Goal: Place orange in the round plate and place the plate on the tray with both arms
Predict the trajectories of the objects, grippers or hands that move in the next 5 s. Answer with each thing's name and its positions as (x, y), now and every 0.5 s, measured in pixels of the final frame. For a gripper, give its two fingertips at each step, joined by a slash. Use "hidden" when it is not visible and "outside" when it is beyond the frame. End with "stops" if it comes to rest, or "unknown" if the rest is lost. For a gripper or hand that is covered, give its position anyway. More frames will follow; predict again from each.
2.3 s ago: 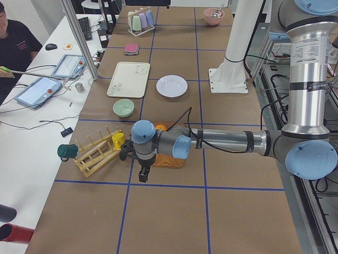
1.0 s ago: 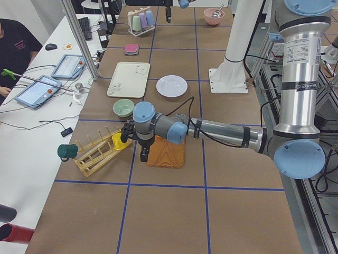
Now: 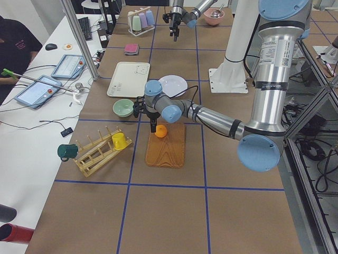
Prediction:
orange: (161, 131) (161, 131) (161, 131) (161, 131) (161, 130) (161, 129) (159, 120) (162, 99) (165, 88) (168, 88) (168, 89)
left gripper: (153, 132)/(154, 128) (155, 133)/(156, 128) (157, 134)/(158, 129) (159, 135)/(160, 129) (160, 134)/(161, 129) (161, 134)/(161, 128) (160, 125)/(160, 119) (163, 103)/(163, 98) (167, 92)/(167, 87) stops
right gripper: (175, 42)/(175, 39) (176, 45)/(177, 43) (178, 49)/(178, 46) (179, 52)/(180, 49) (179, 52)/(179, 50) (179, 53)/(179, 50) (177, 56)/(177, 53) (175, 63)/(175, 60) (175, 69)/(175, 66) (177, 72)/(176, 69) (177, 74)/(176, 71)

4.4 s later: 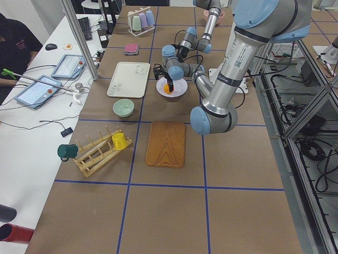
orange: (168, 88) (168, 89) (168, 89) (168, 89) (168, 90) (166, 91) (158, 87) (151, 83) (142, 80) (134, 77) (127, 76)
white round plate: (172, 86) (172, 86) (172, 86) (172, 86) (171, 87) (169, 88) (162, 84) (156, 80) (148, 77) (140, 75) (134, 74)
left gripper: (171, 92)/(171, 87) (170, 92)/(170, 87) (169, 92)/(169, 87) (168, 92)/(168, 87) (167, 92)/(167, 88) (165, 94)/(165, 89) (162, 97)/(163, 92) (159, 100)/(160, 95) (157, 103)/(158, 99) (155, 107)/(156, 103) (154, 110)/(155, 106)
right gripper: (177, 72)/(176, 69) (177, 74)/(176, 71) (178, 76)/(177, 72) (178, 77)/(177, 74) (177, 77)/(176, 75) (175, 77)/(173, 76) (169, 74)/(168, 72) (163, 71)/(162, 69) (156, 69)/(155, 68) (148, 68)/(147, 66) (144, 64)/(143, 62)

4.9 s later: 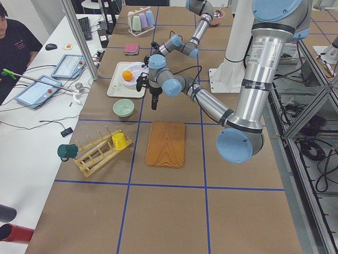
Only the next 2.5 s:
left gripper: (154, 110)/(155, 105) (153, 112)/(154, 107) (153, 114)/(154, 109) (151, 132)/(152, 127) (148, 157)/(149, 151) (145, 178)/(147, 171)
right gripper: (143, 67)/(142, 65) (147, 56)/(147, 54) (152, 45)/(152, 42) (157, 33)/(157, 31) (161, 21)/(161, 19) (165, 11)/(165, 8)

